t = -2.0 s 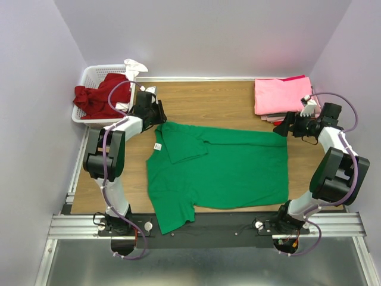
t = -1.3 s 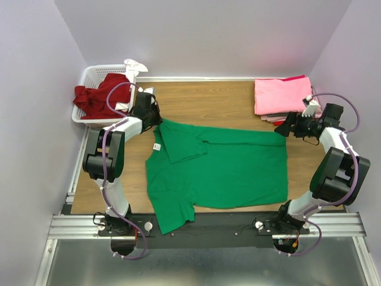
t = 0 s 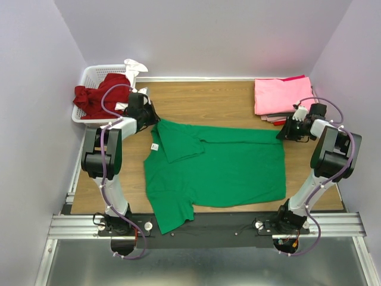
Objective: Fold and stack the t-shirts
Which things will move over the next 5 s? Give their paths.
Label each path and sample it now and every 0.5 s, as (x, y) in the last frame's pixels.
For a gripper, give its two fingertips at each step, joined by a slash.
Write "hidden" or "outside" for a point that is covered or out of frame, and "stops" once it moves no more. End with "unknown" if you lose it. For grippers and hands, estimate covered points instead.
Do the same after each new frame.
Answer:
robot's left gripper: (159, 119)/(159, 119) (158, 120)/(158, 120) (151, 104)/(155, 103) (136, 108)/(151, 109) (139, 113)/(152, 114) (143, 115)/(156, 117) (157, 124)/(159, 124) (164, 125)/(166, 125) (163, 127)/(164, 127) stops
robot's right gripper: (277, 137)/(279, 137) (281, 138)/(281, 138) (281, 134)/(291, 135) (281, 135)/(288, 136) (281, 140)/(284, 140) (282, 142)/(282, 142) (286, 138)/(286, 138) (285, 138)/(285, 138) (288, 138)/(288, 138) (287, 143)/(287, 143) (283, 149)/(290, 149)

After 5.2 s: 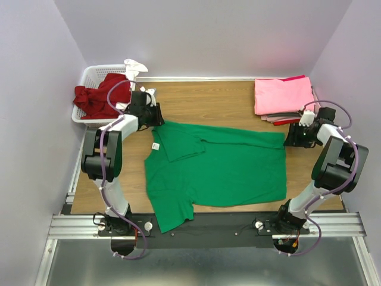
green t-shirt: (212, 169) (212, 169) (212, 169) (216, 166) (221, 163) (226, 157) (230, 154) stops
robot's left gripper: (159, 122)/(164, 122) (147, 106)/(155, 107) (144, 110)/(153, 111) (143, 110)/(152, 111) (143, 109)/(151, 111) (141, 109)/(149, 110) (135, 107)/(148, 109) (150, 120)/(162, 121) (188, 181)/(198, 186) (189, 212)/(197, 216) (189, 220)/(197, 223)
robot's right gripper: (284, 144)/(293, 145) (280, 136)/(288, 138) (280, 136)/(281, 136) (281, 133)/(281, 133) (286, 118)/(286, 118) (286, 106)/(286, 106) (286, 97)/(287, 97) (283, 103)/(301, 98) (256, 149)/(265, 138) stops

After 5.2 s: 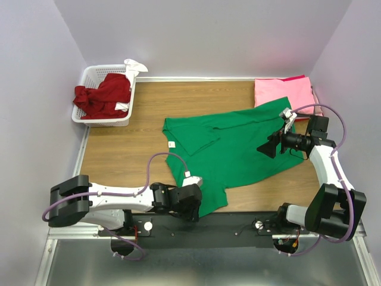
robot's left gripper: (190, 217)/(198, 219) (191, 215)/(199, 217) (192, 215)/(198, 217) (191, 216)/(197, 218) (188, 216)/(196, 218) (192, 216)/(196, 217) (194, 215)/(194, 215) (202, 208)/(202, 208) (201, 206)/(201, 206) (204, 204)/(204, 204) (209, 201)/(209, 201)
robot's right gripper: (257, 148)/(267, 138) (257, 148)/(267, 138) (257, 148)/(267, 138) (257, 148)/(267, 138) (258, 148)/(267, 138) (258, 148)/(267, 138) (258, 148)/(269, 138) (289, 150)/(305, 146) (293, 155)/(305, 152) (294, 153)/(304, 150) (292, 145)/(300, 143)

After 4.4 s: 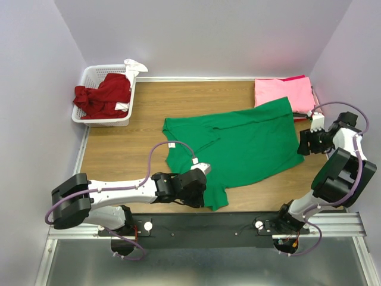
green t-shirt: (232, 151) (232, 151) (232, 150) (232, 150) (232, 150) (233, 149) (233, 147) (233, 145) (233, 142) (233, 140) (233, 138)
robot's left gripper: (203, 205)/(203, 205) (208, 202)/(208, 202) (208, 201)/(208, 201) (208, 200)/(208, 200) (207, 202)/(207, 202) (205, 195)/(205, 195) (199, 185)/(199, 185) (196, 165)/(196, 165) (191, 157)/(191, 157) (188, 147)/(188, 147) (188, 141)/(188, 141)
robot's right gripper: (297, 152)/(308, 149) (293, 145)/(302, 143) (286, 151)/(294, 150) (290, 155)/(297, 154) (291, 155)/(293, 155) (296, 149)/(296, 149) (298, 151)/(298, 151) (294, 147)/(294, 147) (296, 140)/(296, 140) (293, 137)/(293, 137) (293, 134)/(293, 134)

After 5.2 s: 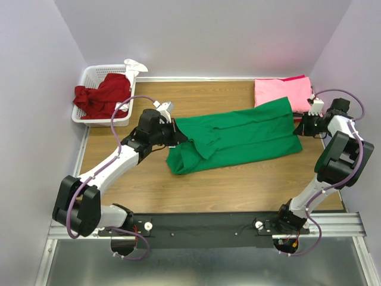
robot's left gripper: (187, 138)/(187, 138) (186, 133)/(186, 133) (185, 133)/(185, 133) (184, 134)/(184, 134) (185, 129)/(185, 129) (187, 125)/(187, 125) (186, 127)/(186, 127) (164, 110)/(177, 112) (138, 120)/(156, 122) (132, 117)/(151, 118) (131, 116)/(150, 117)
robot's right gripper: (294, 133)/(294, 133) (295, 129)/(295, 129) (294, 128)/(294, 128) (291, 123)/(292, 123) (289, 123)/(298, 124) (282, 131)/(291, 131) (280, 132)/(288, 131) (239, 142)/(244, 134) (198, 154)/(199, 143) (200, 153)/(202, 142) (201, 150)/(202, 143)

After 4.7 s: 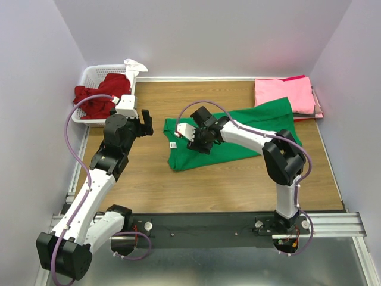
robot's left gripper: (131, 116)/(150, 117) (131, 116)/(150, 117) (131, 116)/(150, 117) (142, 119)/(161, 120) (152, 136)/(167, 136) (161, 170)/(172, 165) (168, 178)/(180, 172) (174, 177)/(184, 170) (175, 176)/(185, 169) (174, 170)/(179, 166) (164, 149)/(164, 149)
robot's right gripper: (200, 153)/(202, 142) (202, 144)/(202, 141) (212, 130)/(216, 124) (218, 129)/(229, 114) (207, 174)/(207, 158) (224, 151)/(230, 136) (233, 151)/(239, 137) stops

